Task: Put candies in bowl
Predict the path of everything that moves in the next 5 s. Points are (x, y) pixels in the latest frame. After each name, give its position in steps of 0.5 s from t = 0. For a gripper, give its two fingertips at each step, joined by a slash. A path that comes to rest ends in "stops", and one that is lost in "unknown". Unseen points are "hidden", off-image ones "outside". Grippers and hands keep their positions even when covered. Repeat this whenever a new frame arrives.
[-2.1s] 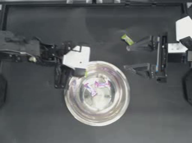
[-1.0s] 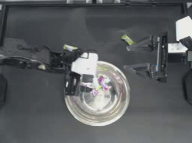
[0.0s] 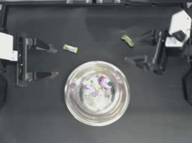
green wrapped candy: (128, 41) (128, 41) (128, 41) (128, 41) (128, 41) (128, 41) (128, 41) (128, 41) (127, 37) (118, 51) (110, 69)
left gripper: (57, 51)/(58, 73) (56, 52)/(57, 73) (54, 52)/(56, 72) (51, 50)/(53, 70) (51, 50)/(53, 70) (51, 50)/(53, 70) (51, 50)/(53, 70) (51, 50)/(53, 70) (50, 51)/(52, 71) (48, 51)/(49, 71) (46, 52)/(48, 71)
right gripper: (132, 41)/(125, 59) (132, 27)/(126, 39) (123, 31)/(132, 39) (123, 34)/(129, 43) (125, 35)/(125, 46) (127, 36)/(124, 47) (130, 37)/(124, 47) (129, 39)/(126, 43) (128, 35)/(125, 39) (117, 48)/(117, 53) (107, 64)/(107, 68)

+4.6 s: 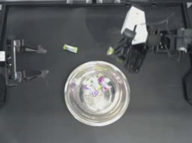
green wrapped candy: (116, 56) (107, 74) (84, 89) (83, 95) stops
left gripper: (47, 52)/(49, 71) (45, 52)/(48, 71) (45, 52)/(47, 71) (45, 51)/(48, 70) (48, 40)/(51, 58) (54, 39)/(58, 55) (61, 41)/(65, 55) (66, 41)/(69, 54) (68, 40)/(71, 53) (70, 41)/(71, 54) (71, 41)/(72, 55)
right gripper: (114, 52)/(115, 56) (105, 68)/(105, 73) (97, 69)/(94, 86) (100, 63)/(97, 83) (112, 62)/(112, 83) (114, 61)/(115, 82) (115, 61)/(115, 82) (115, 61)/(116, 81) (115, 59)/(115, 79) stops

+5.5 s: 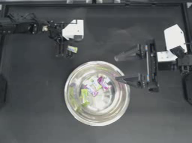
green and white candy: (71, 49) (71, 49) (71, 49) (71, 50) (72, 46) (77, 48) (82, 59) (85, 73) (92, 91) (100, 107) (100, 108)
left gripper: (72, 42)/(72, 56) (72, 43)/(71, 56) (72, 45)/(71, 56) (72, 48)/(71, 53) (73, 44)/(72, 49) (77, 46)/(77, 50) (83, 56)/(82, 61) (86, 70)/(85, 75) (90, 77)/(88, 87) (90, 73)/(88, 91) (81, 66)/(79, 86)

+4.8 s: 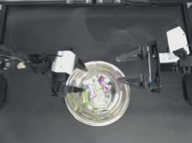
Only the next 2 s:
left gripper: (88, 71)/(86, 90) (69, 61)/(68, 81) (53, 56)/(53, 77) (47, 57)/(48, 77) (46, 58)/(47, 78)
right gripper: (116, 59)/(117, 79) (118, 59)/(119, 79) (122, 58)/(124, 78) (126, 56)/(126, 76) (127, 56)/(127, 76)

